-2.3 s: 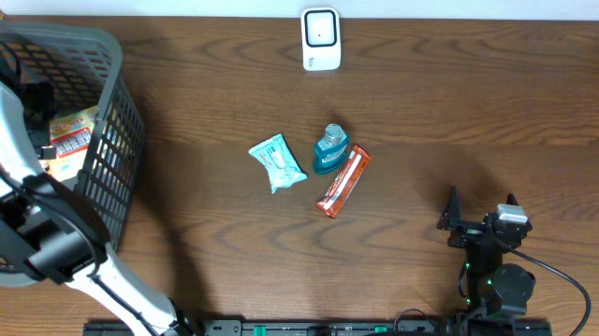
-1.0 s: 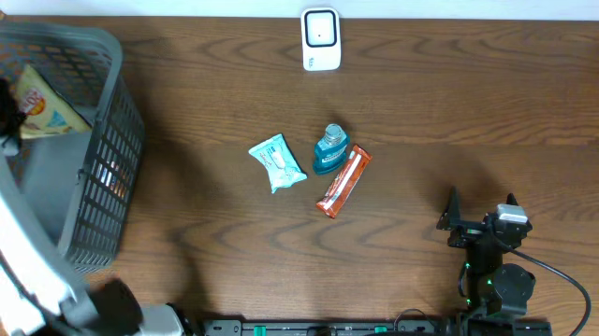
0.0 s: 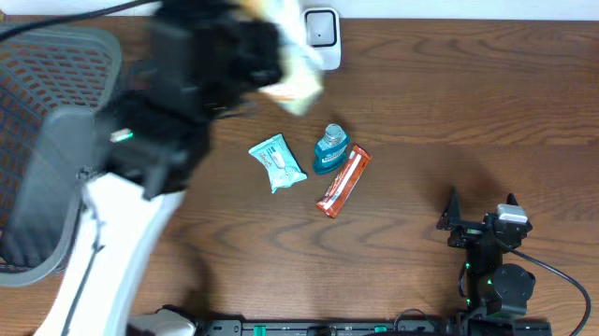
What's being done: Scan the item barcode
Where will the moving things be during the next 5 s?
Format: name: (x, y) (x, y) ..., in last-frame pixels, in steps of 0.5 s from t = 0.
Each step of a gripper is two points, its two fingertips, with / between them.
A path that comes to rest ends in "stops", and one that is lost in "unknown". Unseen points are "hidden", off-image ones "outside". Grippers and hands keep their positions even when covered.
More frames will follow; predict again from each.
yellow snack bag: (285, 54) (374, 87) (408, 116) (406, 141) (406, 147) (408, 150) stops
robot's left gripper: (285, 35)/(289, 34) (396, 78)/(399, 78) (408, 123)/(410, 123) (403, 137)/(408, 138) (388, 139)/(415, 144) (390, 117)/(430, 128) (289, 60)/(343, 74) (33, 91)/(79, 54) (51, 163)/(64, 120) (83, 184)/(98, 148) (94, 175)/(117, 138)

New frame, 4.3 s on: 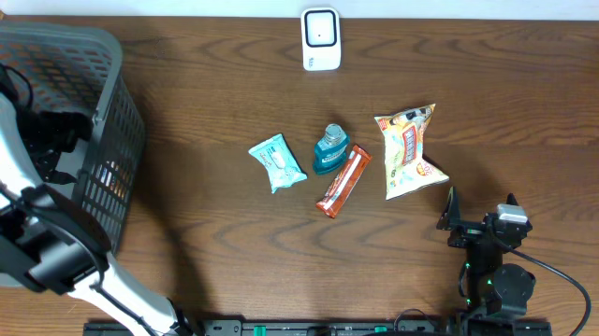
small orange tissue pack: (108, 175) (109, 176) (110, 176) (113, 179) (116, 182) hidden (98, 143) (122, 103) (174, 95) hidden hidden
robot's left gripper: (78, 181)/(92, 144) (86, 182)/(104, 146) (92, 177)/(118, 139) (102, 197)/(129, 160) (125, 207)/(142, 177) (117, 195)/(126, 176) (72, 159)/(81, 135) (103, 125)/(118, 100) (210, 120)/(234, 107) (244, 135)/(268, 129) (246, 154)/(266, 147)

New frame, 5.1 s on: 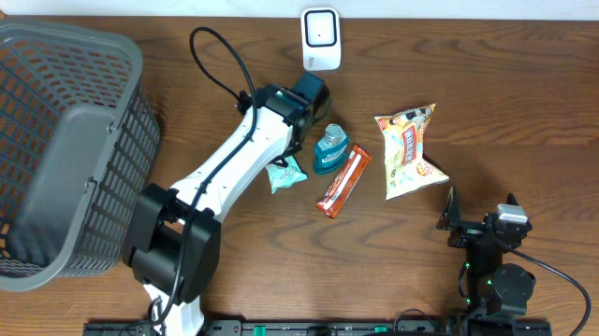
robot's left gripper: (248, 156)/(267, 148) (252, 161)/(272, 150) (242, 163)/(279, 145) (214, 106)/(260, 77) (141, 52)/(203, 19) (116, 61)/(183, 29) (50, 101)/(118, 61) outside/(43, 113) outside/(26, 114) outside outside
robot's right gripper: (455, 187)/(507, 194) (455, 187)/(507, 194) (455, 187)/(507, 194) (455, 187)/(507, 194) (455, 187)/(507, 194) (455, 187)/(507, 194) (455, 187)/(507, 194) (455, 187)/(507, 194) (455, 187)/(507, 194) (417, 198)/(455, 189) (389, 234)/(413, 200)

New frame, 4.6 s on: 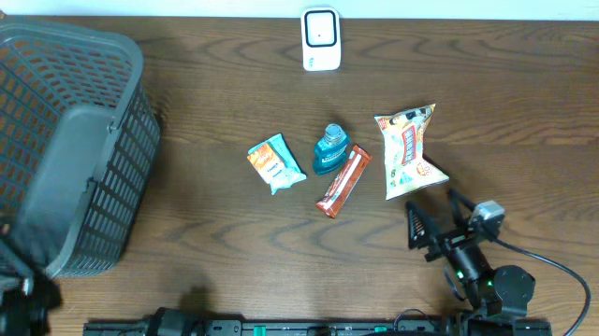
robot's right gripper: (410, 203)/(445, 191) (389, 241)/(413, 201) (400, 216)/(412, 200) (416, 154)/(440, 169) (355, 142)/(388, 156) (328, 126)/(363, 151) (330, 110)/(355, 143) (321, 133)/(335, 151) (321, 139)/(334, 143) (323, 142)/(337, 137) (329, 154)/(346, 146)

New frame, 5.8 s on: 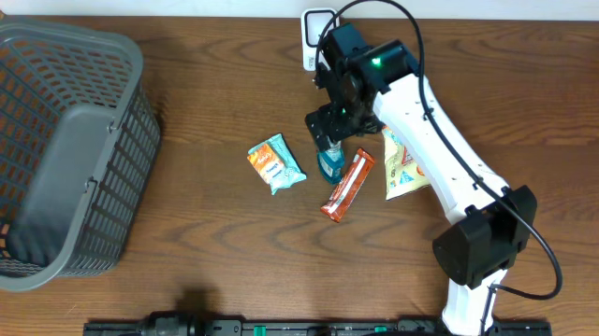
teal mouthwash bottle: (330, 159) (330, 159) (330, 159) (330, 159) (331, 159) (332, 159) (328, 162) (322, 170) (325, 161) (329, 151) (329, 145)
robot's left gripper: outside outside outside outside outside outside outside outside outside (9, 334)/(83, 316) (93, 236)/(146, 214)
robot's right gripper: (317, 142)/(361, 126) (320, 131)/(367, 117) (310, 123)/(358, 111) (304, 142)/(348, 130) (310, 154)/(351, 144) (318, 150)/(340, 145) (323, 153)/(334, 150) (319, 155)/(328, 153) (341, 134)/(344, 134) (345, 133)/(346, 132) (345, 128)/(345, 127)

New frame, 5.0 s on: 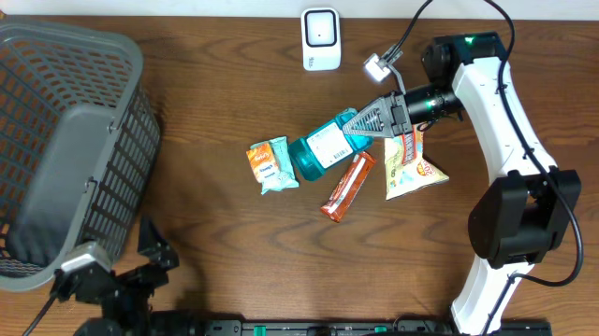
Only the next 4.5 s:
teal mouthwash bottle: (329, 145) (322, 152) (322, 157) (326, 160) (336, 146) (349, 121) (363, 96) (356, 54) (343, 27) (329, 22)
robot's left gripper: (93, 236)/(146, 214) (107, 232)/(155, 208) (117, 248)/(164, 224) (124, 266)/(170, 241) stops
robot's right gripper: (345, 128)/(345, 127) (333, 135)/(333, 133) (333, 137)/(334, 134) (336, 142)/(337, 139) (336, 140)/(337, 135) (339, 106)/(345, 100) (358, 76)/(369, 72) (330, 39)/(343, 33) (329, 17)/(339, 11) (314, 24)/(320, 18)

